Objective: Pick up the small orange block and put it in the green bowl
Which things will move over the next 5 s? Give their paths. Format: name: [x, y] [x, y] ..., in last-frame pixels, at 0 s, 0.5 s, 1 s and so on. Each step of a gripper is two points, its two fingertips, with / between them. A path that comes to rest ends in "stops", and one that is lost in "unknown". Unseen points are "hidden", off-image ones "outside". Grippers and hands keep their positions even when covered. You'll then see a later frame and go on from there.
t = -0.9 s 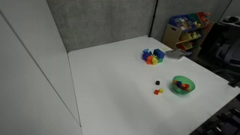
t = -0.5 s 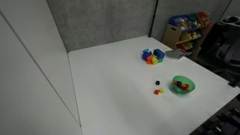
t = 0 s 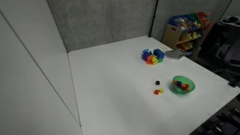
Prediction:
gripper: outside [238, 53]/[233, 64] [218, 62]/[209, 72] [198, 72]/[188, 81] [183, 78]/[175, 87] [169, 78]/[164, 87] [164, 78]/[160, 87] [164, 78]/[160, 87] [161, 80]/[158, 89] [157, 83]/[156, 92] [156, 86]/[155, 95]

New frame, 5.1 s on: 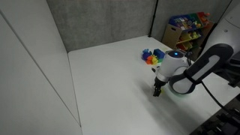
gripper: [155, 86]/[155, 96] [157, 87]/[155, 96] [157, 88]/[155, 96] [158, 90]/[157, 93] [159, 82]/[158, 84] [168, 74]/[167, 77] [179, 74]/[177, 77] [189, 71]/[183, 77] [198, 68]/[190, 75] [204, 67]/[193, 73] [208, 54]/[195, 60]

